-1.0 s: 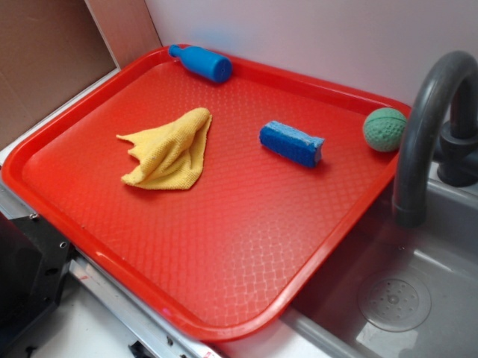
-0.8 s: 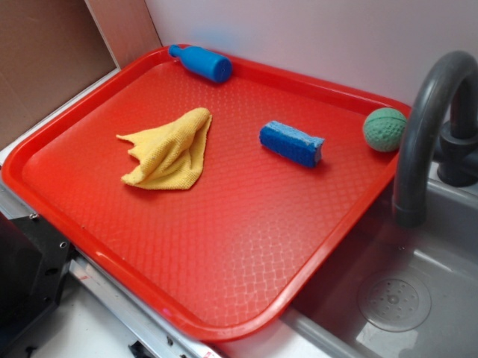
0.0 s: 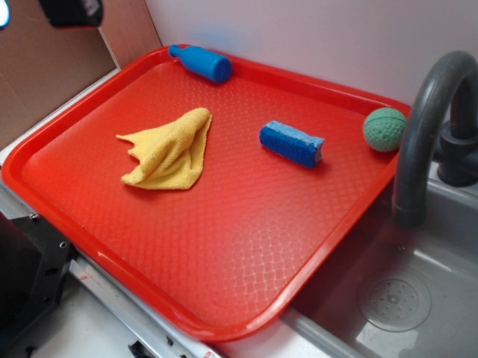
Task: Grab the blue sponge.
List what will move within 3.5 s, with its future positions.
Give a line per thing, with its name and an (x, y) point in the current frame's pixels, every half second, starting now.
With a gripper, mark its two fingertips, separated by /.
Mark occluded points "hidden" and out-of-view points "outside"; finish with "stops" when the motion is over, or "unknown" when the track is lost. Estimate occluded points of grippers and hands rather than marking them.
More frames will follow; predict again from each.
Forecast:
blue sponge: (291, 144) (291, 144) (291, 144) (291, 144) (291, 144) (285, 140) (263, 114) (240, 89)
robot's right gripper: (17, 29)/(91, 26) (134, 53)/(208, 21) (212, 88)/(269, 50) (247, 116)/(294, 80) (280, 150)/(332, 115) (281, 174)/(333, 144) (292, 172)/(329, 151) (256, 121)/(288, 112)

